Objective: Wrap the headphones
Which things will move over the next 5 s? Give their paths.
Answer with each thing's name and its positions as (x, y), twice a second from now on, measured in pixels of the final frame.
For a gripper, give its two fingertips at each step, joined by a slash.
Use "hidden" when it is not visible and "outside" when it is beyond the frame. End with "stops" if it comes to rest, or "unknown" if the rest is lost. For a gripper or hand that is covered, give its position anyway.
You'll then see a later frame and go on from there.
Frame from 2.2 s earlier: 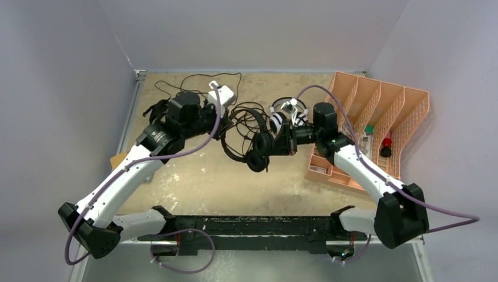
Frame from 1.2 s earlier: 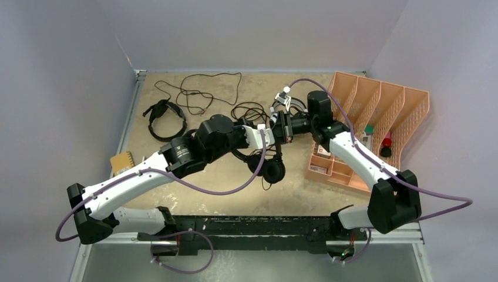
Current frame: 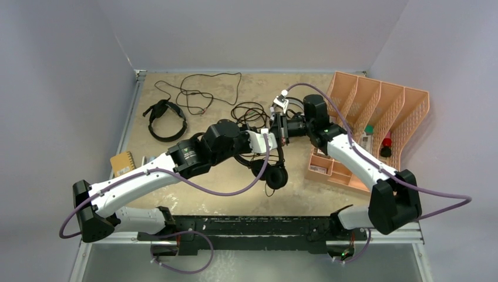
black headphones: (262, 162) (262, 166) (262, 170) (261, 174) (256, 175) (253, 175) (248, 168) (226, 161) (200, 166) (188, 168) (176, 171)
robot's left gripper: (252, 133)/(252, 134) (251, 136)/(252, 137) (251, 140)/(252, 141) (250, 139)/(250, 141) (247, 143)/(248, 144) (246, 144)/(246, 145) (229, 143)/(230, 144) (206, 150)/(207, 150) (175, 181)/(176, 181) (165, 191)/(166, 190) (163, 196)/(165, 194)
robot's right gripper: (257, 145)/(257, 145) (261, 153)/(261, 153) (261, 160)/(261, 160) (263, 163)/(263, 163) (263, 161)/(263, 161) (269, 153)/(271, 152) (287, 131)/(301, 132) (288, 134)/(304, 131) (287, 135)/(302, 130) stops

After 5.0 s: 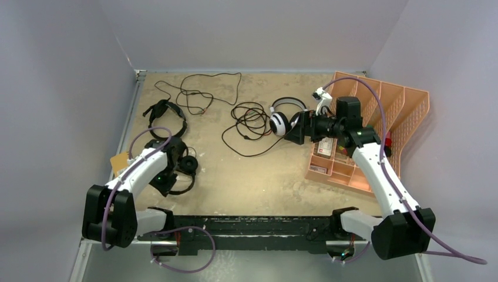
white and black headphones: (288, 117) (288, 117) (288, 117) (288, 117) (288, 120) (282, 127) (253, 129) (245, 140) (242, 136) (224, 108) (219, 66)
robot's left gripper: (163, 196)/(165, 194) (159, 200)/(168, 187) (141, 166)/(153, 149) (158, 131)/(177, 120) (184, 124)/(202, 119) (194, 121)/(213, 114) (209, 116)/(227, 111) (213, 124)/(231, 126) (222, 129)/(225, 129) (209, 117)/(210, 117) (193, 70)/(195, 69)
robot's right gripper: (285, 136)/(300, 132) (286, 130)/(303, 127) (285, 124)/(303, 123) (270, 121)/(289, 118) (273, 124)/(285, 120) (274, 134)/(280, 130) (257, 151)/(259, 143) (249, 161)/(249, 152) (249, 161)/(249, 152) (249, 144)/(261, 120) (260, 118)/(278, 104)

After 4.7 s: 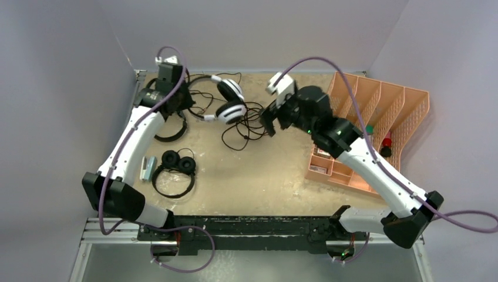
white and black headphones: (218, 99) (220, 50) (221, 10) (197, 2) (192, 2) (204, 13) (220, 26) (229, 41) (234, 57) (234, 58) (230, 54)
robot's left gripper: (191, 103)/(192, 103) (194, 45)/(195, 44) (192, 10)/(193, 9) outside outside (181, 19)/(181, 18) (199, 35)/(200, 34) (213, 58)/(213, 57) (220, 86)/(221, 85) (218, 69)/(219, 68) (214, 71)/(214, 70)
robot's right gripper: (260, 119)/(279, 101) (253, 117)/(269, 102) (243, 98)/(257, 85) (245, 101)/(252, 95) (271, 89)/(271, 89) (272, 80)/(272, 80) (262, 117)/(262, 117) (274, 106)/(274, 106) (275, 85)/(275, 85) (242, 116)/(242, 116) (254, 110)/(254, 110)

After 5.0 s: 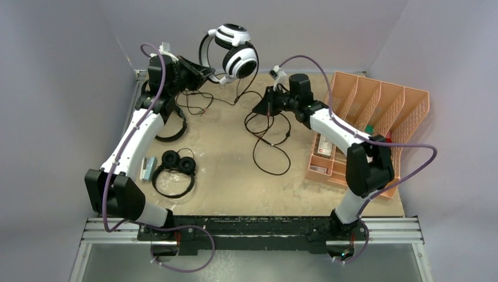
white and black headphones: (230, 54) (234, 86) (239, 118) (237, 136) (235, 107) (223, 73) (229, 61) (231, 50) (229, 42) (228, 34) (234, 49)
robot's left gripper: (214, 71)/(214, 70) (218, 100)/(218, 99) (232, 123)/(233, 123) (212, 123)/(213, 123) (205, 106)/(206, 106) (192, 83)/(193, 82) (203, 72)/(204, 71) (204, 62)/(205, 61) (200, 57)/(201, 56) (197, 39)/(198, 38) (204, 41)/(205, 40)
robot's right gripper: (254, 110)/(254, 110) (274, 90)/(274, 90) (273, 80)/(273, 80) (271, 74)/(271, 74) (245, 91)/(245, 91) (230, 111)/(230, 111) (231, 128)/(231, 128) (231, 125)/(236, 121) (230, 124)/(240, 114) (237, 135)/(245, 128) (254, 128)/(254, 128)

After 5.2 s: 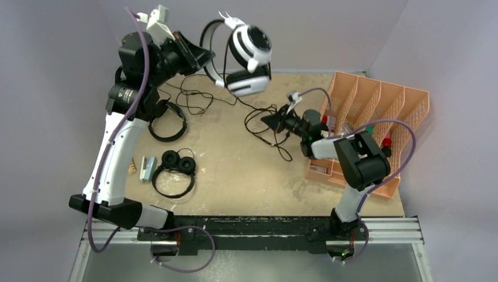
white and black headphones: (237, 57) (234, 117) (227, 121) (231, 89) (236, 58) (235, 43) (230, 30) (229, 30) (232, 39) (234, 115) (226, 126)
robot's left gripper: (213, 53)/(214, 52) (210, 103)/(211, 104) (200, 109)/(201, 109) (199, 89)/(201, 89) (204, 66)/(205, 65) (205, 50)/(206, 49) (198, 40)/(199, 39) (193, 25)/(194, 24) (199, 26)/(200, 26) (210, 106)/(211, 107) (197, 114)/(198, 114)
robot's right gripper: (261, 118)/(261, 118) (276, 89)/(276, 89) (265, 79)/(265, 79) (231, 99)/(231, 99) (229, 123)/(236, 118) (235, 123)/(249, 110) (232, 127)/(244, 113) (229, 120)/(235, 113) (258, 92)/(258, 92) (280, 80)/(280, 80) (276, 75)/(276, 75)

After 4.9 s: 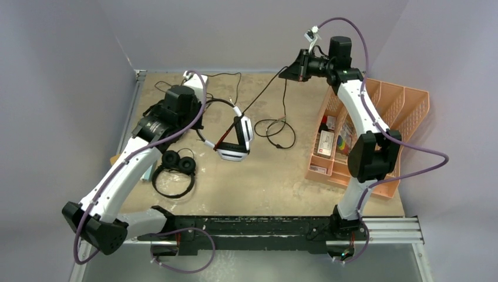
white and black headphones: (226, 131) (225, 114) (232, 85) (236, 62) (234, 46) (232, 38) (234, 41) (235, 107) (237, 115) (240, 97) (242, 79)
robot's left gripper: (200, 115)/(201, 116) (192, 108)/(193, 108) (198, 78)/(199, 77) (204, 69)/(205, 68) (200, 49)/(201, 49) (197, 40)/(199, 39) (200, 37)/(201, 36) (215, 94)/(216, 94) (206, 107)/(207, 107) (204, 90)/(205, 90) (208, 76)/(209, 76)
robot's right gripper: (280, 75)/(280, 75) (250, 80)/(250, 80) (230, 108)/(230, 108) (231, 122)/(239, 115) (245, 123)/(256, 111) (228, 137)/(235, 124) (235, 119)/(235, 119) (277, 93)/(277, 93) (277, 81)/(277, 81) (251, 93)/(251, 93) (232, 105)/(232, 105)

